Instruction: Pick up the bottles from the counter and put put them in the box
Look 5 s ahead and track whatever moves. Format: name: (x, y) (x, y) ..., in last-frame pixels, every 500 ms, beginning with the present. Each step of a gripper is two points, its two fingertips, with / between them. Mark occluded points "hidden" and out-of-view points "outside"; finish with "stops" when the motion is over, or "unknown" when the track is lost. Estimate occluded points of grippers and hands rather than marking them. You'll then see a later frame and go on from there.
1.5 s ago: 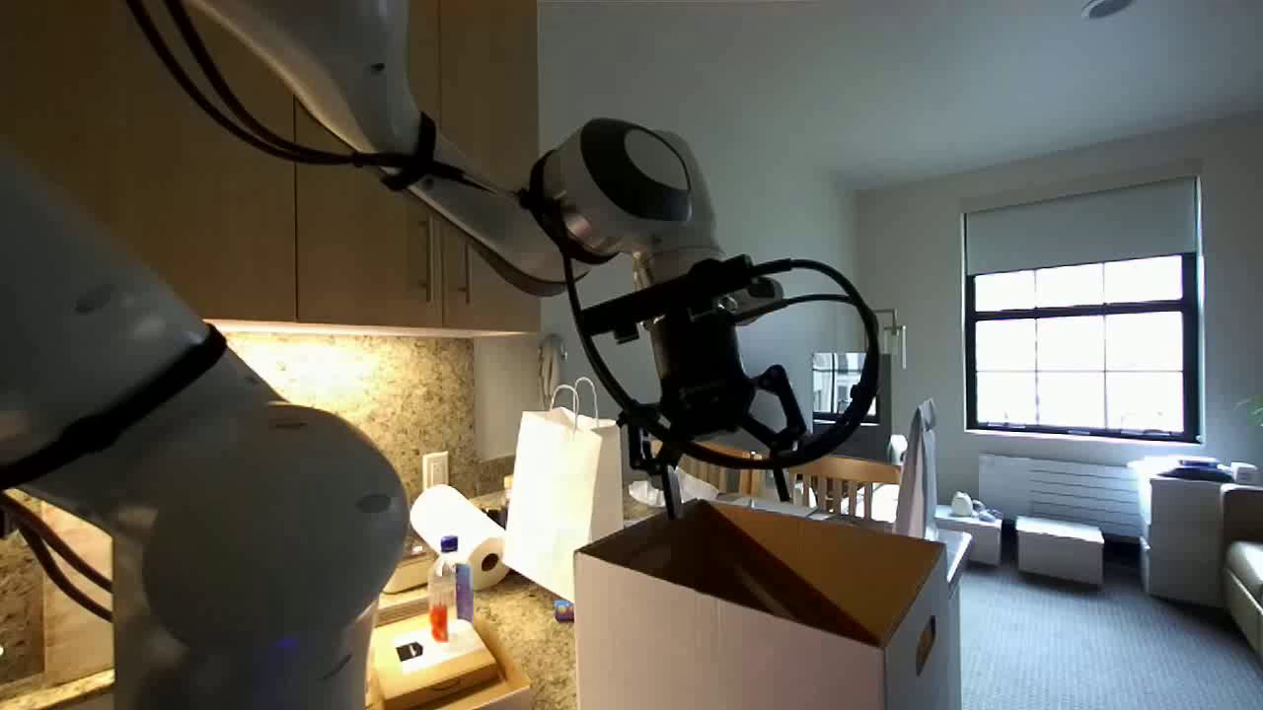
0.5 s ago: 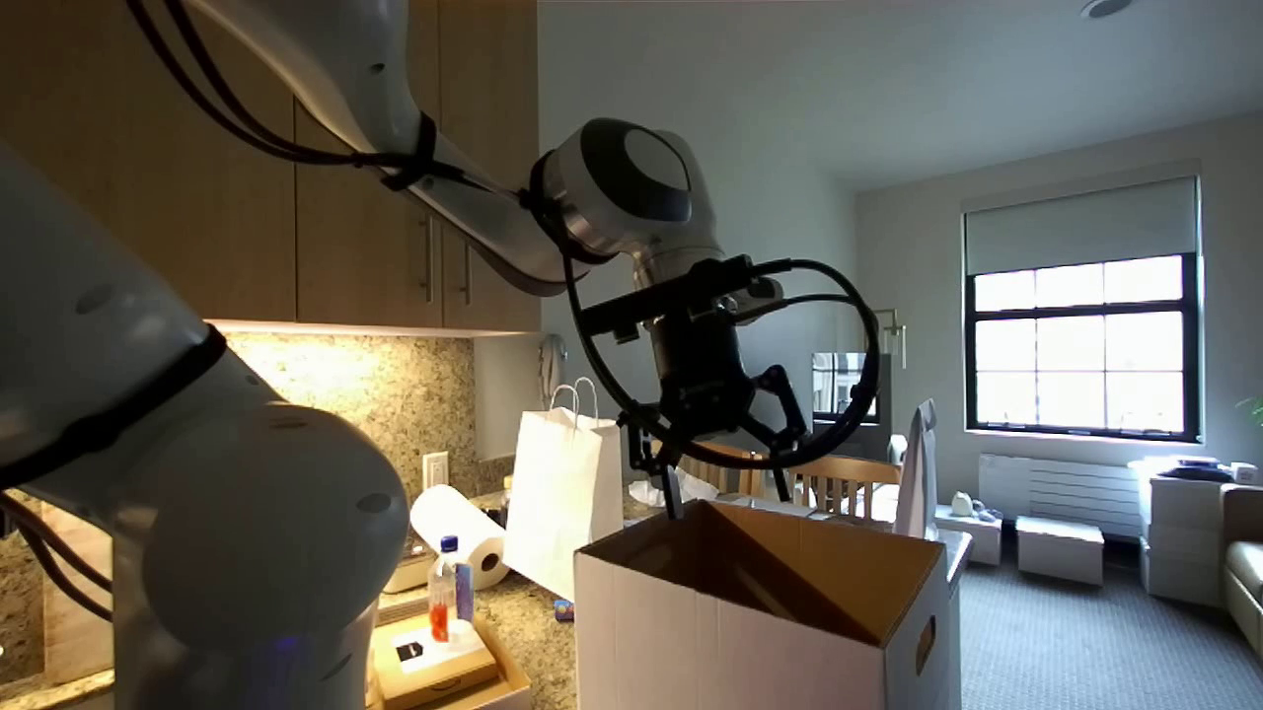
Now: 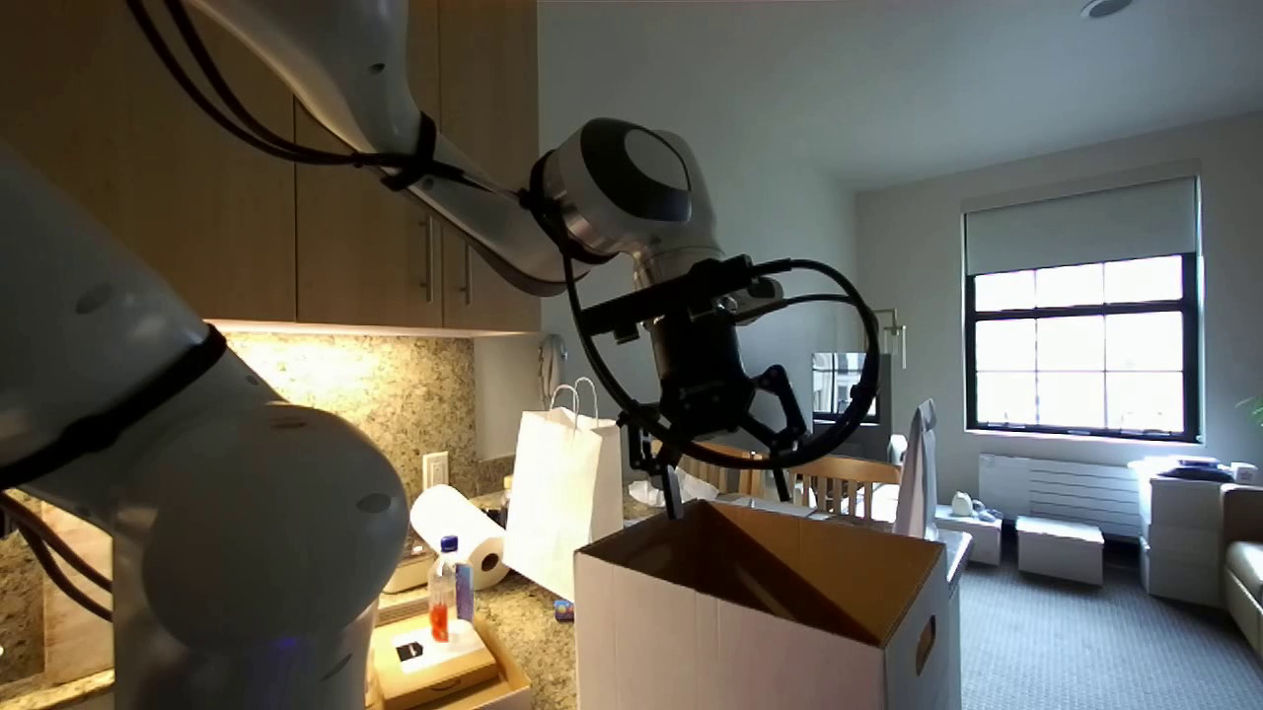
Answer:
gripper: (785, 499)/(684, 518) (785, 499)/(684, 518) (767, 469)/(671, 491) (644, 427)/(565, 439) (498, 436)/(424, 454) (481, 422)/(410, 442) (474, 446)/(411, 457) (435, 517)/(375, 518) (459, 527)/(406, 528) (465, 547)/(414, 546) (454, 550)/(425, 550)

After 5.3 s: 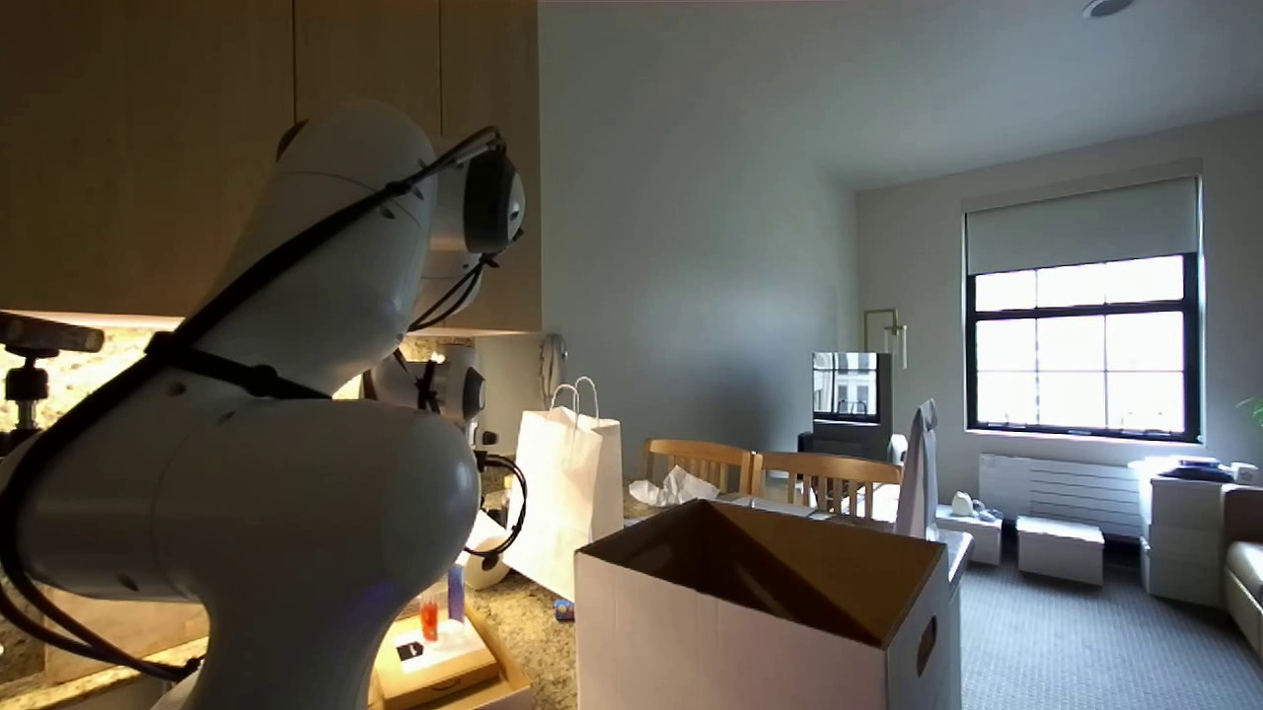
clear water bottle with blue cap: (442, 590) (456, 534) (480, 468) (544, 392) (667, 360) (787, 399) (804, 471) (813, 524) (831, 568) (854, 612) (865, 624)
gripper: (452, 551)/(432, 551) (452, 525)/(433, 526) (468, 436)/(450, 438) (525, 340)/(509, 343) (654, 287)/(636, 291) (810, 359)/(786, 359) (830, 453)/(806, 449) (824, 464)/(801, 459) (842, 519)/(820, 512) (863, 576)/(843, 567) (883, 573)/(856, 562)

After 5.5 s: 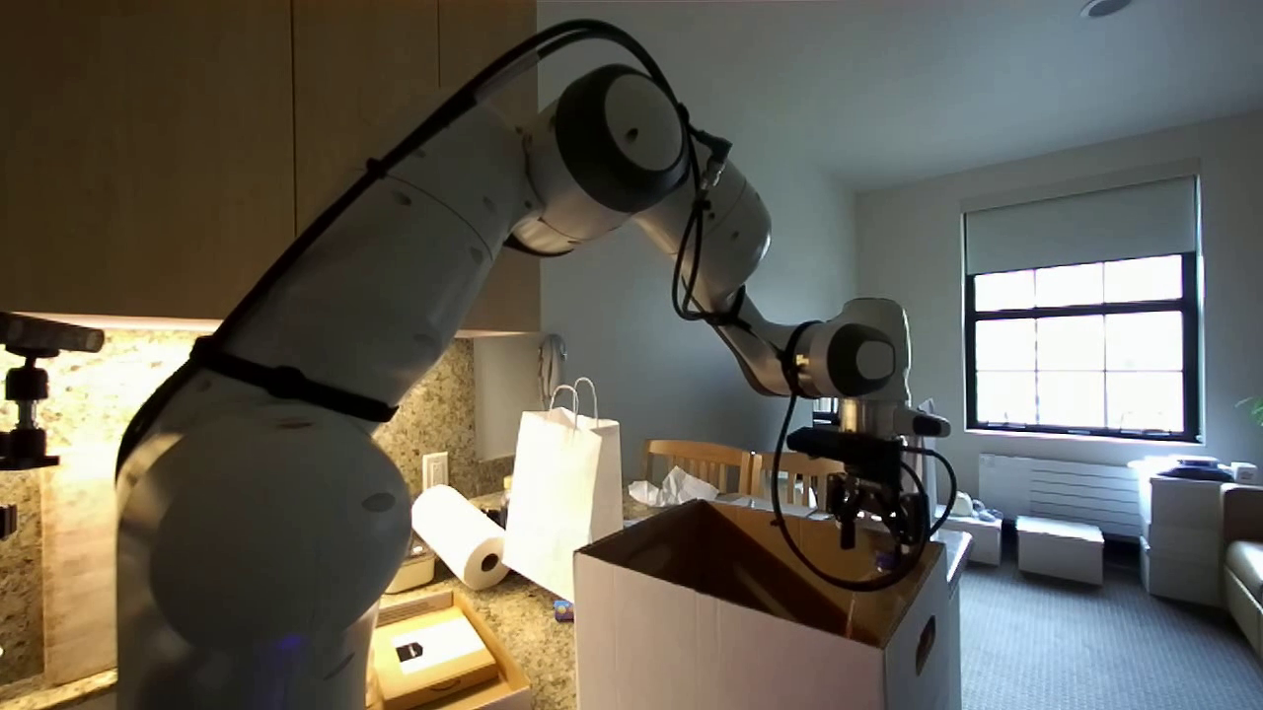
gripper: (900, 571)/(851, 551) (873, 505)/(815, 495) (761, 406)/(701, 415) (615, 440)/(555, 453) (499, 475)/(433, 488) (472, 466)/(406, 478) (419, 491)/(350, 496) (405, 509)/(342, 510) (406, 538)/(345, 543) (417, 574)/(357, 585) (409, 572)/(351, 582)

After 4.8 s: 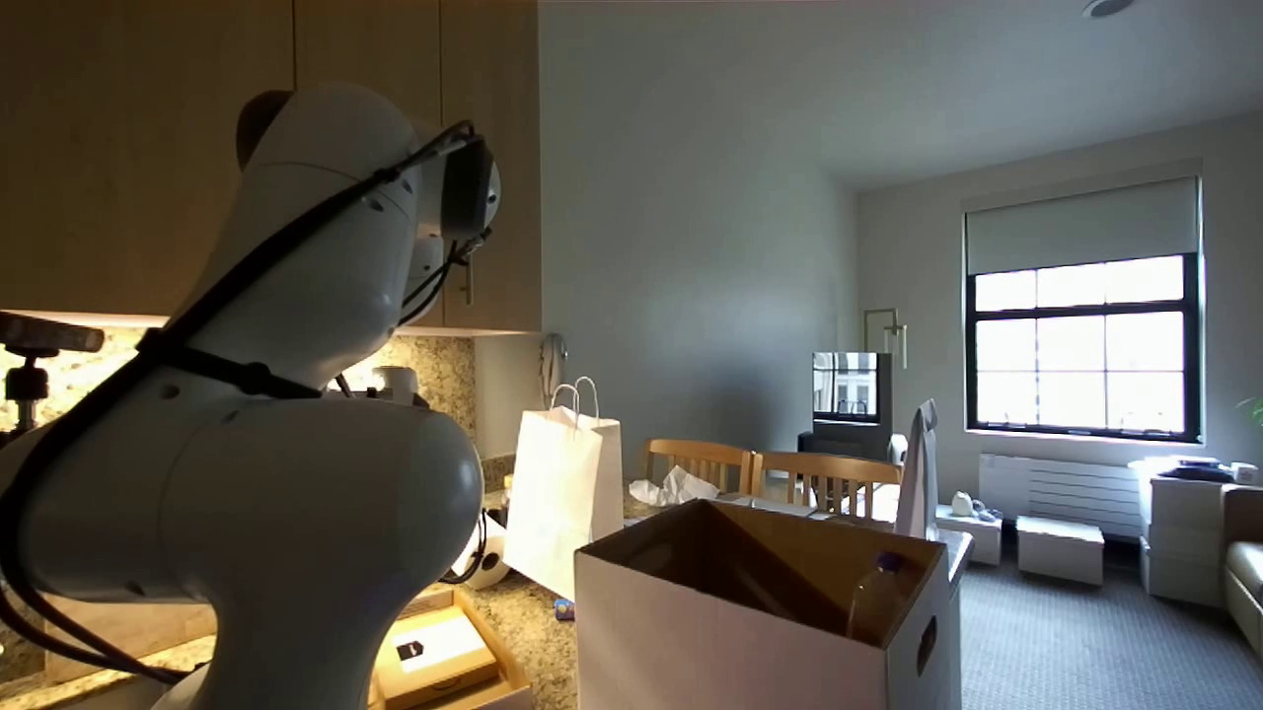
gripper: (410, 577)/(351, 587) (411, 565)/(354, 574) (409, 557)/(351, 566) (422, 559)/(364, 569) (418, 567)/(357, 578) (410, 552)/(349, 565) (386, 571)/(321, 584) (381, 581)/(317, 593) (375, 585)/(323, 594) (366, 589)/(344, 593) (371, 575)/(349, 579)

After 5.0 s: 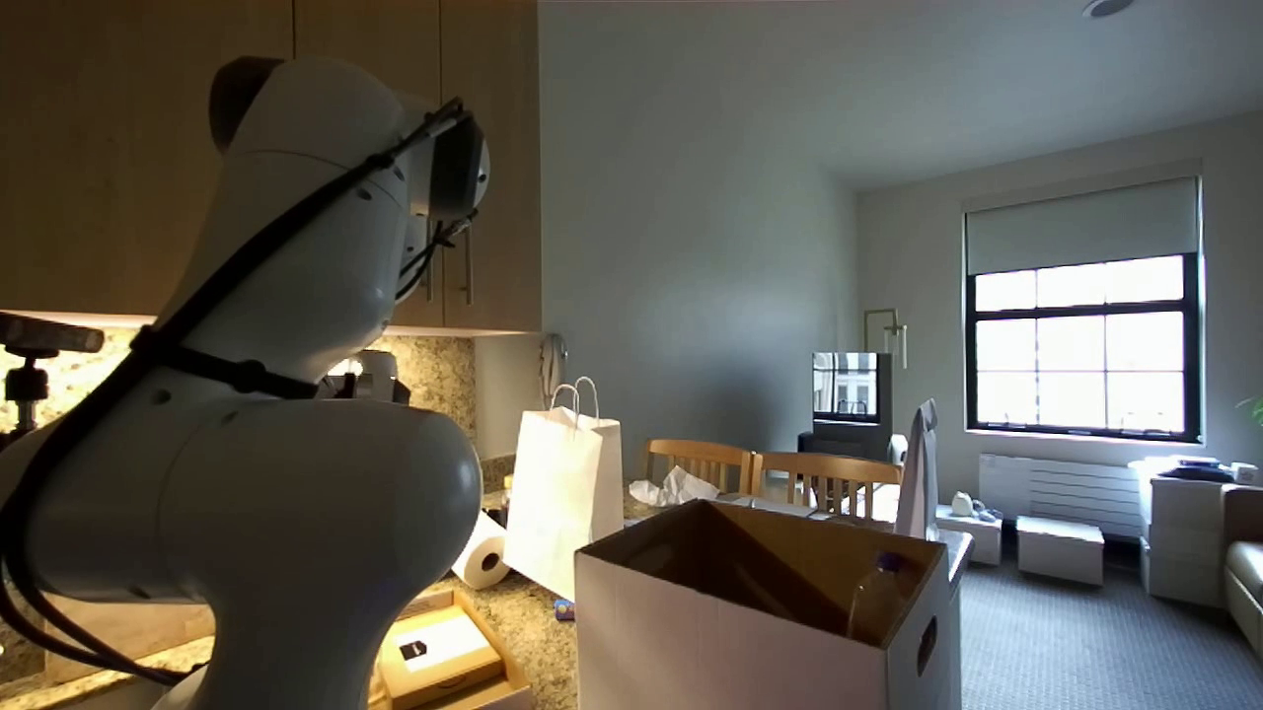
clear water bottle with blue cap: hidden hidden hidden hidden (696, 327) (724, 383) (751, 440) (771, 481) (785, 513) (784, 561) (787, 593)
gripper: (371, 575)/(349, 579) (397, 480)/(377, 482) (460, 364)/(442, 366) (564, 273)/(547, 275) (712, 276)/(694, 277) (745, 375)/(727, 375) (778, 425)/(760, 424) (779, 428)/(761, 428) (793, 459)/(776, 459) (794, 509)/(777, 507) (801, 549)/(784, 545)

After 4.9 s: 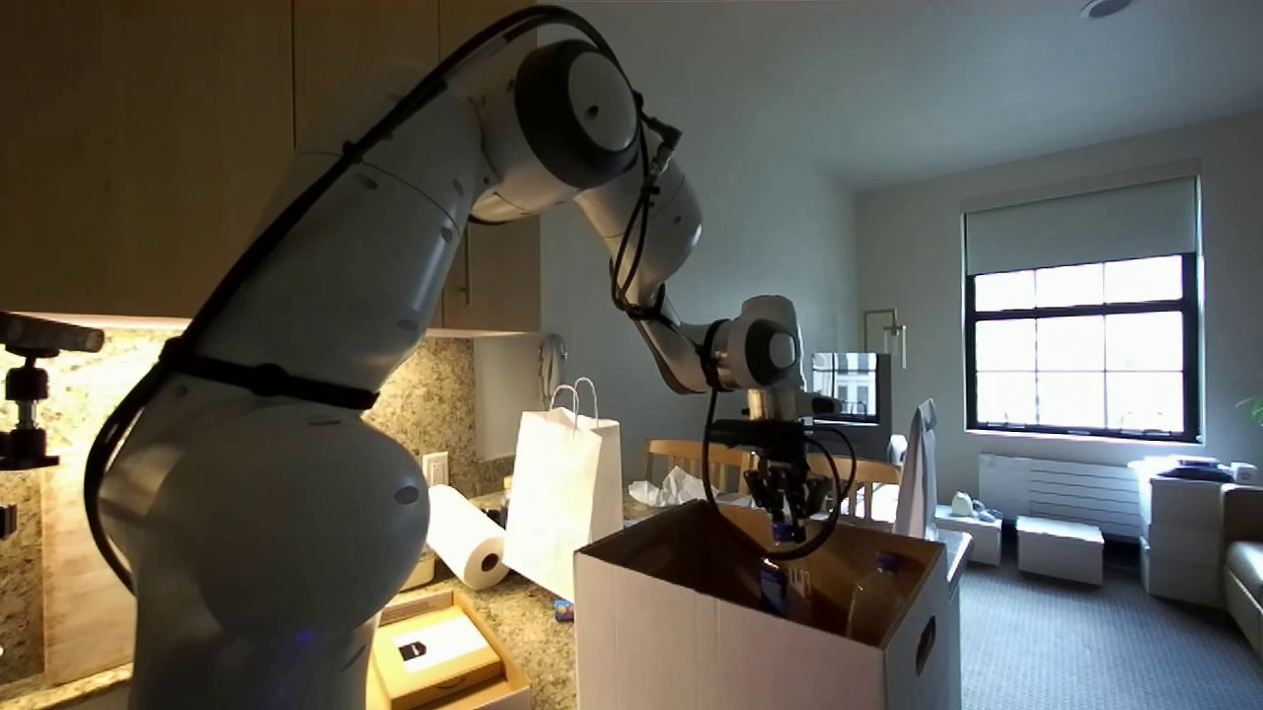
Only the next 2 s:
gripper: (799, 541)/(782, 537) (808, 552)/(787, 547) (823, 553)/(779, 543) (831, 518)/(780, 509) (777, 451)/(717, 448)

